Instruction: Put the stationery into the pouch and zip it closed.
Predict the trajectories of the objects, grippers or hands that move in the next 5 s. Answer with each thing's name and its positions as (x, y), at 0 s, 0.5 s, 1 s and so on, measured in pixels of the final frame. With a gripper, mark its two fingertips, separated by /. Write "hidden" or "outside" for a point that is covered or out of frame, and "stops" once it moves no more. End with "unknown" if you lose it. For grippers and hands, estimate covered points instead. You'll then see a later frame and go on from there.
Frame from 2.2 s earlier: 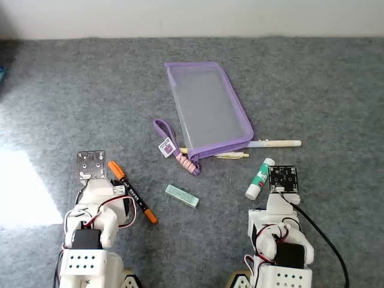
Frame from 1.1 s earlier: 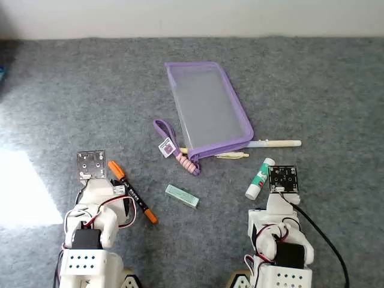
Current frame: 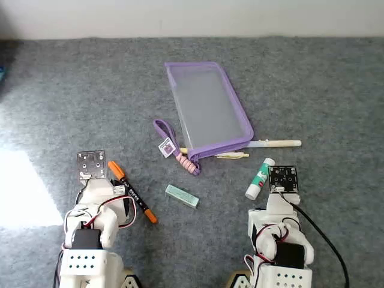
right gripper: (266, 211)/(271, 211) (266, 211)/(271, 211) (272, 208)/(277, 208) (240, 174)/(248, 172) (209, 140)/(218, 136) (173, 125)/(189, 116) (160, 130)/(174, 121) (159, 132)/(167, 126) (160, 121)/(165, 117) (190, 118)/(196, 115) (241, 124)/(247, 123)

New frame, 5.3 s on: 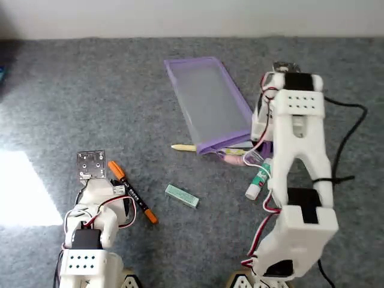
purple mesh zipper pouch: (211, 104) (212, 105) (212, 106) (212, 106) (212, 106) (212, 106) (213, 107) (213, 108) (214, 112) (215, 119) (210, 129)
right gripper: (271, 128)/(277, 128) (257, 144)/(267, 130) (236, 164)/(245, 138) (225, 171)/(233, 140) (226, 176)/(231, 150) (227, 175)/(232, 153) (225, 163)/(230, 148) (222, 149)/(228, 141) (221, 138)/(227, 135) (220, 140)/(227, 137) (207, 155)/(215, 151)

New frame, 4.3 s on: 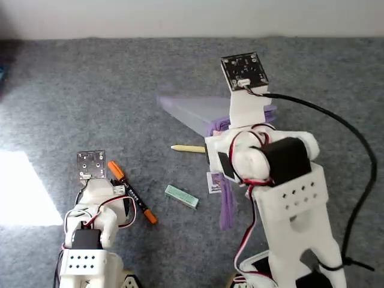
purple mesh zipper pouch: (215, 115) (215, 125) (203, 136) (202, 143) (202, 148) (201, 147) (200, 146) (198, 143) (195, 139) (197, 140) (199, 140)
left gripper: (116, 183)/(112, 180) (116, 183)/(112, 180) (116, 182)/(112, 179) (150, 167)/(121, 163) (179, 156)/(129, 152) (185, 162)/(136, 156) (185, 166)/(140, 160) (181, 160)/(139, 155) (178, 154)/(139, 149) (179, 155)/(143, 150) (180, 156)/(148, 152)
right gripper: (221, 136)/(228, 133) (218, 146)/(225, 143) (192, 167)/(200, 163) (191, 169)/(200, 163) (191, 170)/(200, 163) (191, 169)/(200, 163) (190, 168)/(199, 161) (190, 168)/(199, 162) (190, 169)/(199, 162) (190, 170)/(199, 163) (191, 171)/(200, 165)

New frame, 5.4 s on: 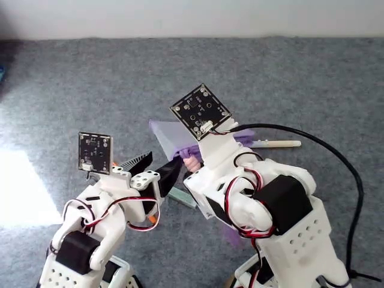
purple mesh zipper pouch: (200, 140) (196, 145) (193, 148) (194, 149) (196, 150) (196, 150) (172, 145) (125, 143) (93, 152) (81, 155) (75, 149)
left gripper: (181, 157)/(152, 152) (159, 152)/(145, 151) (147, 150)/(140, 151) (148, 152)/(137, 152) (154, 155)/(137, 154) (159, 156)/(140, 154) (130, 150)/(123, 151) (85, 153)/(79, 154) (58, 162)/(52, 163) (48, 172)/(42, 174) (47, 173)/(41, 175)
right gripper: (192, 172)/(200, 166) (211, 176)/(220, 169) (230, 177)/(240, 171) (250, 175)/(261, 171) (264, 174)/(276, 171) (258, 173)/(271, 170) (248, 165)/(260, 161) (209, 143)/(221, 138) (183, 142)/(196, 136) (192, 152)/(213, 145) (185, 176)/(205, 164)

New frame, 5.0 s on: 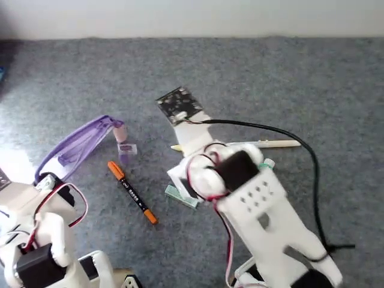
purple mesh zipper pouch: (75, 149) (69, 150) (69, 150) (68, 149) (69, 146) (80, 128) (82, 125) (82, 126) (81, 127) (77, 123) (78, 123)
mint green eraser: (182, 196) (182, 196) hidden hidden (193, 184) (115, 134) (73, 114) (70, 114) (74, 117) (66, 111) hidden
left gripper: (47, 173)/(41, 175) (43, 175)/(36, 178) (43, 175)/(36, 178) (42, 174)/(36, 177) (42, 171)/(36, 173) (53, 146)/(47, 146) (55, 142)/(49, 140) (55, 141)/(49, 140) stops
right gripper: (185, 176)/(205, 164) (172, 191)/(188, 178) (169, 197)/(182, 183) (179, 193)/(189, 183) (187, 182)/(194, 176) (107, 138)/(120, 126) (63, 118)/(78, 103) (63, 120)/(77, 107) (72, 126)/(84, 116) (63, 119)/(75, 110) (107, 125)/(121, 116)

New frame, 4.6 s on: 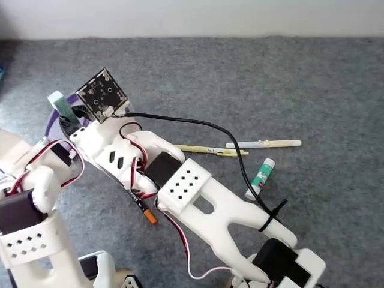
purple mesh zipper pouch: (76, 122) (78, 123) (81, 124) stops
yellow pen: (210, 151) (210, 151) (210, 151) (210, 151) hidden (212, 158) (203, 146) (145, 109) (86, 80) (72, 87) (76, 108)
right gripper: (61, 118)/(73, 108) (119, 127)/(133, 118) (178, 136)/(194, 128) (207, 144)/(221, 136) (190, 150)/(199, 140) (191, 147)/(196, 142) (186, 122)/(191, 118) (128, 78)/(138, 74) (67, 51)/(80, 47) (63, 62)/(76, 55) (84, 85)/(98, 75)

